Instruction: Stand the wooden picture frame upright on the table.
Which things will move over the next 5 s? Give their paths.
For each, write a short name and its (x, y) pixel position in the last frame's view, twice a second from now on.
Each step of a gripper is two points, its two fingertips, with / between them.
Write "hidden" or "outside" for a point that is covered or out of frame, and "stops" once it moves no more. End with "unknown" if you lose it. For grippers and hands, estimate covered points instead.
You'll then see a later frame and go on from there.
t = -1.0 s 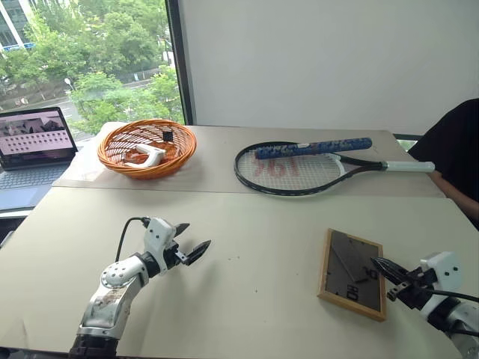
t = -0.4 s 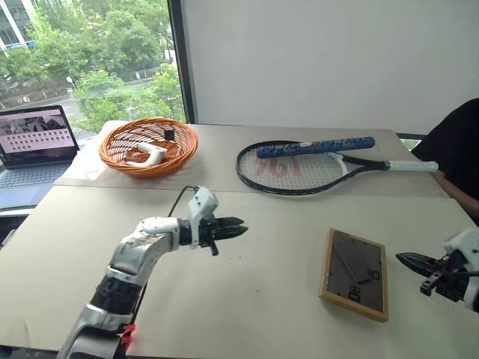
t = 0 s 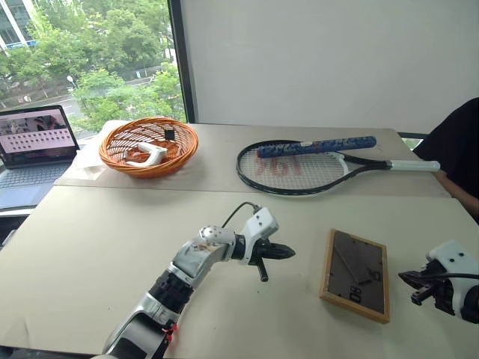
wooden picture frame: (355, 274) (320, 255) (260, 244) (248, 242) (250, 243) (250, 244) (253, 243) (257, 239) (257, 232) (235, 195) (241, 203)
left gripper: (296, 254)/(294, 252) (308, 268)/(307, 266) (226, 254)/(225, 252) (220, 257)/(219, 255) (213, 252)/(212, 250) (213, 247)/(211, 247) (208, 243)/(204, 245) (251, 248)/(244, 253) (246, 245)/(242, 248) (224, 216)/(221, 220) (225, 223)/(222, 226)
right gripper: (398, 274)/(400, 273) (345, 266)/(347, 264) (286, 252)/(287, 250) (272, 243)/(274, 241) (277, 253)/(279, 251) (282, 261)/(284, 258) (298, 258)/(300, 256) (282, 257)/(284, 254) (278, 260)/(279, 257) (302, 246)/(305, 244) (273, 221)/(282, 208)

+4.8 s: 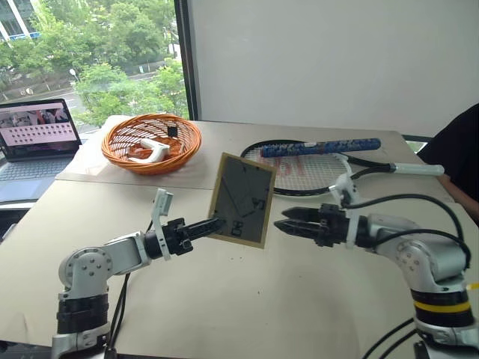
wooden picture frame: (242, 200) (241, 206) (245, 211) (247, 214) (250, 215) (249, 208) (245, 203) (246, 206) (253, 195) (262, 180) (263, 195)
left gripper: (225, 221)/(222, 224) (225, 226)/(222, 229) (230, 231)/(227, 234) (233, 233)/(230, 236) (236, 231)/(232, 234) (235, 223)/(231, 225) (229, 217)/(225, 220) (229, 218)/(226, 222) (217, 225)/(210, 223) (200, 234)/(190, 225) (200, 240)/(189, 229)
right gripper: (273, 224)/(281, 212) (273, 217)/(284, 202) (253, 219)/(262, 202) (245, 212)/(256, 198) (242, 212)/(255, 193) (247, 211)/(257, 185) (292, 184)/(306, 187) (277, 180)/(277, 203) (269, 190)/(269, 204) (266, 203)/(272, 201) (265, 219)/(271, 216)

